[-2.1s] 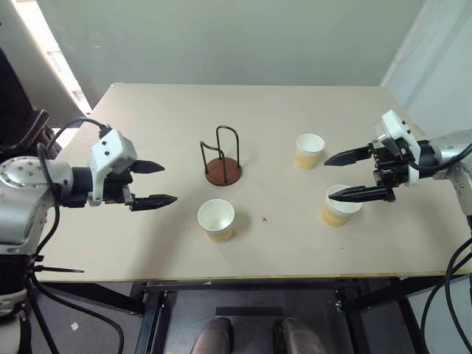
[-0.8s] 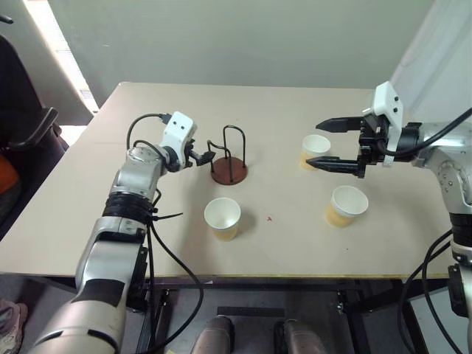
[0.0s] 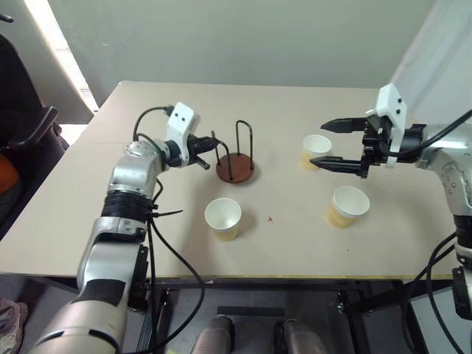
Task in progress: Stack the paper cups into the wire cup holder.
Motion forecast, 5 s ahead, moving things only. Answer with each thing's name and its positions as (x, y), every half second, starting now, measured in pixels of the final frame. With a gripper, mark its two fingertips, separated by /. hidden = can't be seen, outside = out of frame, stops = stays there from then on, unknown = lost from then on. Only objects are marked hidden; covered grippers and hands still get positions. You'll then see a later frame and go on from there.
wire cup holder with wooden base: (234, 153) (283, 209) (278, 218) stops
yellow and white paper cup: (344, 206) (344, 206) (344, 206) (344, 206) (344, 206) (345, 205) (324, 189) (293, 171) (284, 189) (270, 211) (270, 211)
left gripper: (218, 140)/(219, 143) (270, 180)/(271, 184) (266, 192)/(267, 197) (257, 192)/(265, 215) (236, 169)/(243, 197) (212, 159)/(219, 189) (207, 163)/(215, 192) (206, 168)/(215, 196) (208, 159)/(218, 187) (215, 129)/(232, 151) (235, 134)/(250, 153)
right gripper: (320, 127)/(309, 161) (325, 170)/(327, 206) (324, 175)/(327, 212) (334, 182)/(336, 218) (341, 196)/(342, 229) (344, 207)/(341, 224) (329, 190)/(323, 202) (304, 170)/(296, 186) (297, 169)/(293, 191) (294, 131)/(294, 159) (309, 137)/(303, 158)

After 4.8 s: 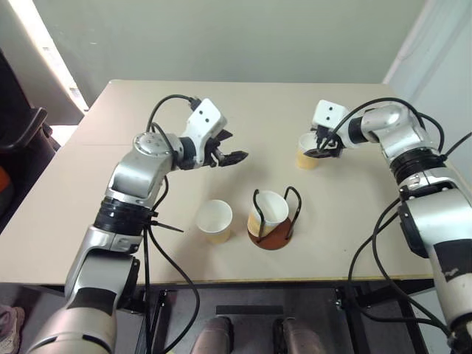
yellow and white paper cup: (313, 152) (313, 152) (313, 152) (301, 166) (288, 181) (281, 189) (272, 204) (270, 208) (270, 208) (273, 208) (276, 210)
yellow and white paper cup: (219, 219) (219, 219) (219, 219) (219, 219) (219, 219) (219, 219) (219, 219) (219, 219) (211, 219) (224, 167) (257, 159)
left gripper: (233, 135)/(249, 153) (237, 133)/(253, 153) (229, 132)/(246, 152) (227, 153)/(238, 178) (225, 173)/(230, 204) (218, 179)/(223, 209) (215, 178)/(220, 208) (213, 186)/(213, 213) (211, 197)/(211, 211) (221, 140)/(222, 151) (259, 130)/(259, 142)
right gripper: (310, 131)/(303, 153) (308, 145)/(304, 164) (311, 153)/(309, 158) (307, 167)/(305, 174) (303, 181)/(300, 190) (292, 190)/(290, 199) (281, 186)/(288, 208) (278, 172)/(286, 197) (277, 162)/(282, 187) (302, 156)/(307, 183) (321, 159)/(326, 186)

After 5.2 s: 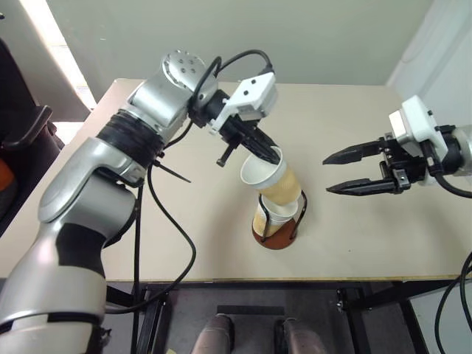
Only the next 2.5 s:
yellow and white paper cup: (271, 177) (272, 188) (285, 192) (283, 196) (282, 202) (284, 206)
left gripper: (280, 150)/(279, 162) (284, 164)/(283, 176) (291, 167)/(282, 185) (260, 166)/(251, 186) (218, 161)/(214, 183) (168, 167)/(170, 189)
right gripper: (322, 163)/(326, 190) (324, 163)/(327, 190) (324, 165)/(326, 192) (330, 163)/(332, 188) (338, 160)/(339, 183) (345, 157)/(345, 177)

